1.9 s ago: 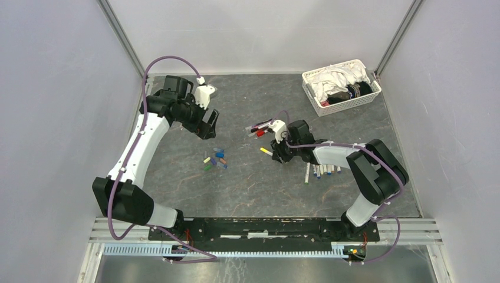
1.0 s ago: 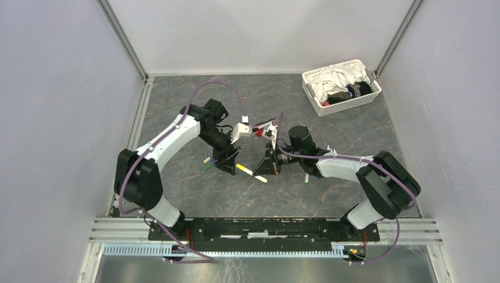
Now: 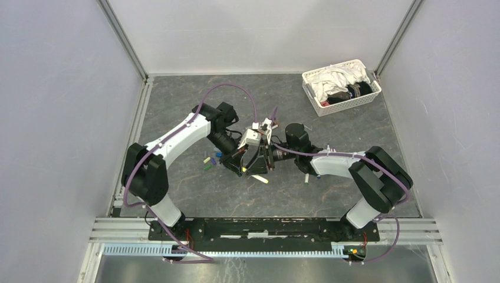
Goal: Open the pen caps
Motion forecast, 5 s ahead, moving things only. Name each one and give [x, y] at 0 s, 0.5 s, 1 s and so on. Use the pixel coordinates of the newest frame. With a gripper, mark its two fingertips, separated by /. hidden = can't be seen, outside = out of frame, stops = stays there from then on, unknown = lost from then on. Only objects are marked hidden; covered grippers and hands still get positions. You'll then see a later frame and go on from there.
white marker with yellow tip: [255, 176] [259, 174] [275, 171] [295, 167] [303, 168] stops
yellow cap: [242, 168] [245, 166] [239, 162] [232, 158] stops
robot's left gripper: [242, 174]/[242, 174] [244, 170]/[244, 171] [226, 155]/[226, 156] [227, 155]/[228, 158] [223, 138]/[231, 154] [200, 105]/[215, 121] [201, 115]/[215, 131] [202, 124]/[215, 140] [202, 124]/[215, 140] stops
robot's right gripper: [245, 174]/[246, 169] [248, 172]/[248, 172] [273, 181]/[273, 181] [295, 157]/[295, 157] [299, 159]/[303, 159] [302, 161]/[305, 161] [271, 133]/[281, 129] [261, 130]/[267, 125] [264, 132]/[269, 127] [261, 133]/[267, 127] [261, 129]/[266, 124]

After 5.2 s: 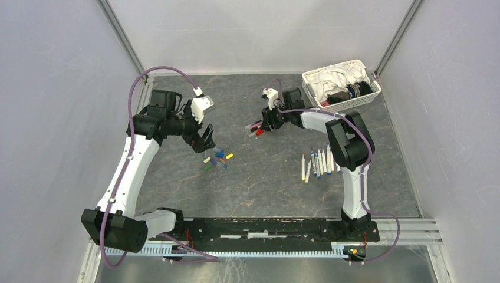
white marker with red tip: [268, 129] [273, 141] [273, 143] [273, 143] [273, 143] [273, 146] [270, 151] [258, 162] [247, 174] stops
red cap: [259, 133] [263, 140] [263, 141] [263, 141] [263, 141] [263, 142] [260, 145] [249, 156] [237, 169] stops
thin orange-red pen: [264, 130] [270, 138] stops
robot's left gripper: [203, 128]/[215, 144] [203, 129]/[215, 146] [204, 129]/[215, 146] [205, 130]/[216, 146] [205, 130]/[216, 147] [205, 131]/[216, 148] [205, 132]/[216, 149] [213, 143]/[220, 160] [233, 159]/[234, 175] [237, 169]/[236, 175] [237, 172]/[237, 174]
robot's right gripper: [261, 128]/[266, 124] [267, 141]/[273, 135] [278, 149]/[286, 143] [273, 147]/[279, 143] [268, 147]/[273, 142] [266, 145]/[271, 140] [270, 153]/[274, 148] [267, 162]/[267, 162] [251, 175]/[251, 175] [250, 176]/[250, 176] [243, 180]/[243, 177]

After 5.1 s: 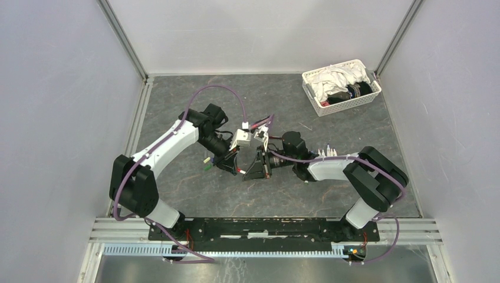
white marker with red tip: [247, 174] [258, 171] [284, 167] [301, 165] [303, 166] stops
red cap: [236, 169] [239, 167] hidden hidden hidden [229, 147] [229, 147] [229, 147] [229, 147] [229, 147] hidden
thin orange-red pen: [270, 138] [270, 138] [270, 138] [270, 138] [270, 138] [270, 138] [270, 138] [270, 138] [269, 143] [265, 154] [258, 161]
clear cap: [256, 136] [256, 136] [256, 136] [256, 136] [256, 136] [256, 136] [256, 136] [256, 136] [255, 139] [250, 147] [243, 155]
robot's left gripper: [237, 172]/[237, 173] [232, 162]/[232, 164] [227, 155]/[228, 157] [227, 146]/[230, 153] [222, 113]/[233, 130] [213, 109]/[226, 126] [217, 112]/[229, 129] [217, 122]/[228, 140] [219, 128]/[228, 146] [223, 144]/[228, 163] [228, 147]/[231, 166]
robot's right gripper: [243, 178]/[243, 178] [259, 177]/[259, 177] [280, 174]/[280, 174] [301, 163]/[302, 162] [306, 163]/[309, 162] [306, 161]/[309, 161] [274, 136]/[285, 130] [269, 139]/[276, 132] [268, 144]/[271, 140] [264, 156]/[264, 156] [252, 157]/[252, 157]

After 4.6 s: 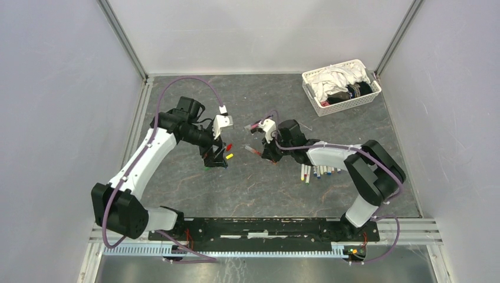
thin orange-red pen: [264, 156] [256, 162] [252, 167] [252, 169] [262, 168] [275, 168] [284, 167] [290, 165] [297, 163] stops
clear cap: [249, 149] [241, 156] [237, 161] [237, 164] [231, 158] [224, 150] [219, 145] stops
robot's left gripper: [224, 147]/[228, 165] [229, 147]/[232, 165] [237, 156]/[237, 163] [236, 166]/[236, 167] [236, 163]/[236, 164] [220, 146]/[221, 148] [219, 144]/[220, 145] [217, 142]/[219, 143] [217, 142]/[222, 146] [200, 100]/[216, 114] [189, 115]/[208, 128]
robot's right gripper: [262, 155]/[262, 155] [251, 162]/[251, 162] [250, 165]/[250, 165] [245, 168]/[247, 161] [243, 167]/[243, 167] [269, 174]/[269, 174] [283, 158]/[283, 158] [295, 159]/[296, 159] [293, 159]/[297, 158] [273, 131]/[285, 126] [255, 125]/[262, 117]

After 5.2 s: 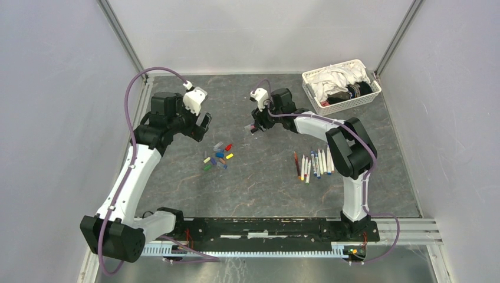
white marker with black tip: [263, 126] [263, 126] [263, 126] [263, 126] [263, 126] [263, 126] [264, 128] [266, 131] [272, 140] [274, 145] [274, 150]
black cap: [255, 130] [255, 130] [255, 130] [255, 130] [255, 130] [254, 130] [255, 130] [256, 132] [262, 140] [264, 143] [265, 144]
robot's left gripper: [189, 115]/[207, 128] [189, 117]/[208, 130] [190, 119]/[209, 132] [192, 120]/[210, 134] [192, 120]/[210, 134] [192, 122]/[210, 136] [193, 122]/[211, 136] [194, 122]/[211, 136] [196, 123]/[213, 138] stops
robot's right gripper: [255, 125]/[261, 117] [258, 127]/[263, 121] [259, 133]/[264, 127] [257, 130]/[261, 124] [258, 130]/[262, 125] [259, 134]/[262, 129] [256, 127]/[259, 123] [260, 132]/[263, 128] [266, 141]/[268, 138] [271, 145]/[272, 143] [275, 147]/[278, 143]

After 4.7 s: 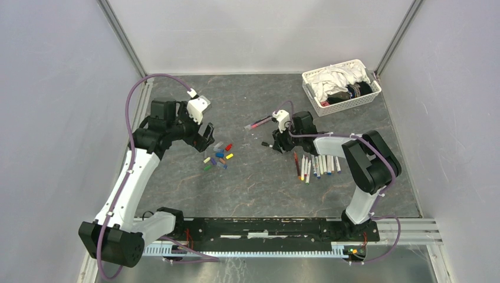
white marker with black tip: [275, 148] [273, 152] [260, 162] [251, 167] [248, 169] [248, 170] [259, 169] [275, 166] [302, 159] [309, 168] [310, 173]
black cap: [265, 144] [265, 144] [250, 156] [240, 161] [237, 165] [237, 166] [224, 159] [216, 155] stops
robot's left gripper: [198, 125]/[214, 139] [201, 129]/[216, 145] [218, 148]/[225, 165] [235, 158]/[237, 173] [239, 168]/[239, 170] [239, 170]/[239, 170] [238, 166]/[238, 167] [221, 153]/[221, 154] [223, 157]/[223, 158] [218, 144]/[227, 158] [214, 124]/[226, 139]
robot's right gripper: [273, 147]/[278, 142] [271, 153]/[272, 152] [261, 162]/[261, 162] [251, 167]/[251, 167] [248, 168]/[248, 168] [243, 170]/[244, 166] [247, 168]/[247, 168] [273, 163]/[273, 163] [304, 155]/[304, 155] [310, 161]/[311, 160] [308, 157]/[312, 157]

